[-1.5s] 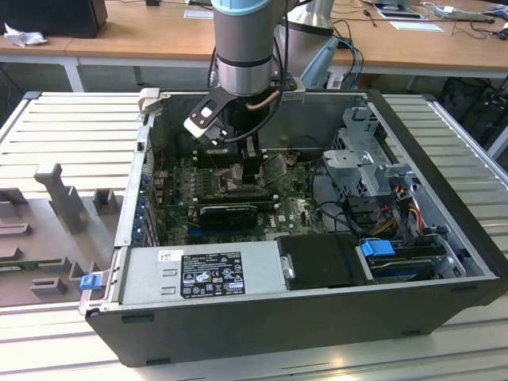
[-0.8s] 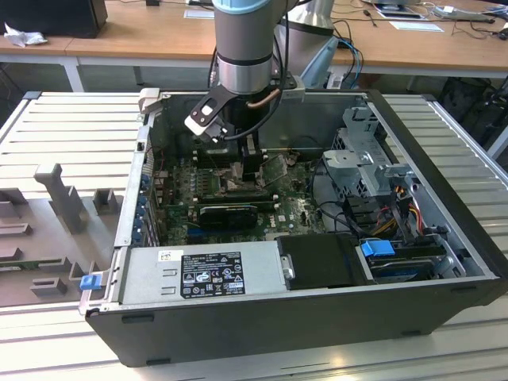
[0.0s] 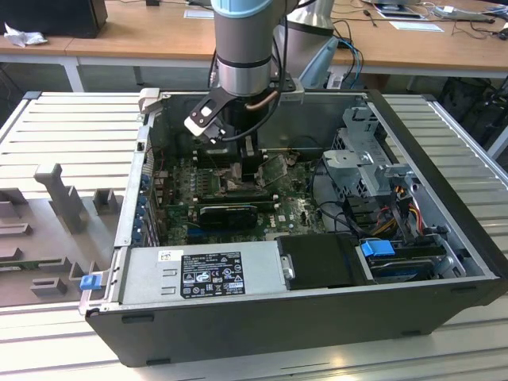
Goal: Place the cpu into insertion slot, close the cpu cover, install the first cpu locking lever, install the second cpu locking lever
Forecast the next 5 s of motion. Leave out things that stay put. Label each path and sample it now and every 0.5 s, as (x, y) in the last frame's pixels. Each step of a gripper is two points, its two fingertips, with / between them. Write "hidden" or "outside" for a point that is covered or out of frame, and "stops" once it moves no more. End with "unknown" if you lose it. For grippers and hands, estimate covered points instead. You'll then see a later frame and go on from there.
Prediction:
gripper: (247, 181)/(245, 165) (244, 183)/(242, 167) (243, 186)/(241, 170) (242, 189)/(241, 173) (242, 189)/(240, 173) (242, 190)/(240, 174) (242, 191)/(240, 175) (242, 191)/(240, 172) (242, 189)/(240, 171) (242, 186)/(240, 168) (242, 183)/(241, 174)

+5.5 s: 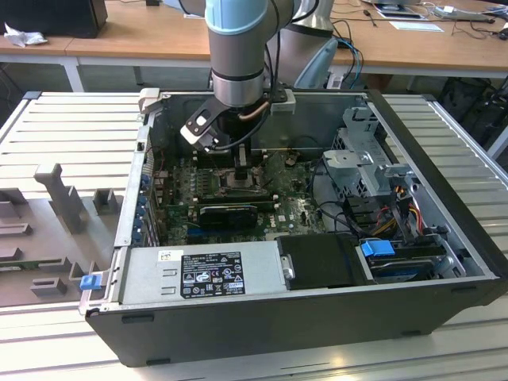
gripper: (241, 179)/(241, 179) (241, 177)/(241, 177) (241, 176)/(241, 176) (242, 173)/(242, 172) (248, 173)/(248, 172) (249, 172)/(249, 172) (250, 172)/(250, 172) (251, 172)/(251, 172) (252, 170)/(252, 170) (253, 165)/(253, 165) (257, 165)/(257, 165)

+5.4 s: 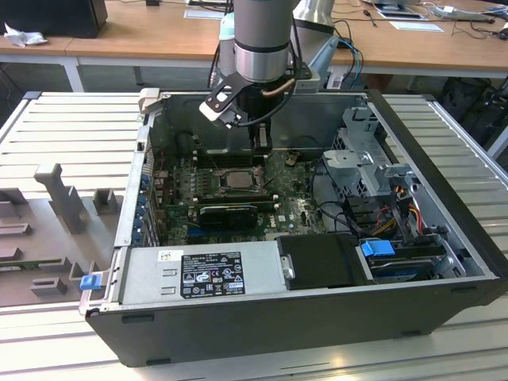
gripper: (257, 164)/(257, 164) (260, 164)/(260, 163) (265, 159)/(265, 159) (274, 158)/(274, 158) (280, 157)/(280, 157) (288, 157)/(288, 157) (292, 157)/(292, 157) (291, 162)/(291, 162) (288, 163)/(288, 163) stops

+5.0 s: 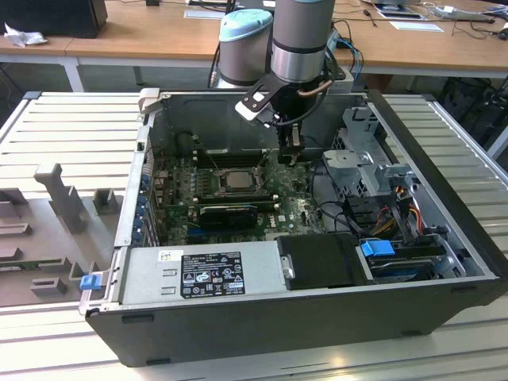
metal CPU cover frame: (268, 168) (261, 167) (252, 170) (240, 179) stops
gripper: (285, 163)/(285, 163) (276, 163)/(276, 163) (265, 164)/(265, 164) (264, 168)/(264, 168) (258, 170)/(258, 170) (248, 172)/(248, 171) (244, 172)/(244, 172) (243, 172)/(243, 171) (243, 170)/(243, 170) (243, 169)/(243, 169) (243, 163)/(243, 163)

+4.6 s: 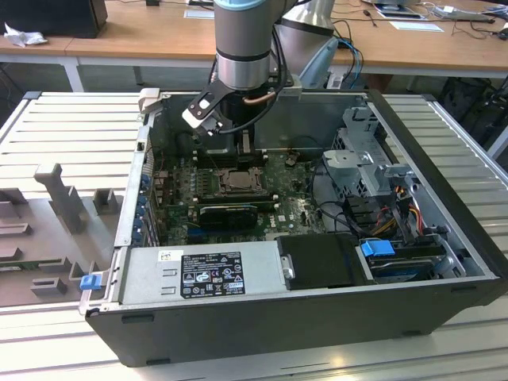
gripper: (243, 168)/(243, 168) (243, 161)/(243, 160) (243, 154)/(243, 154) stops

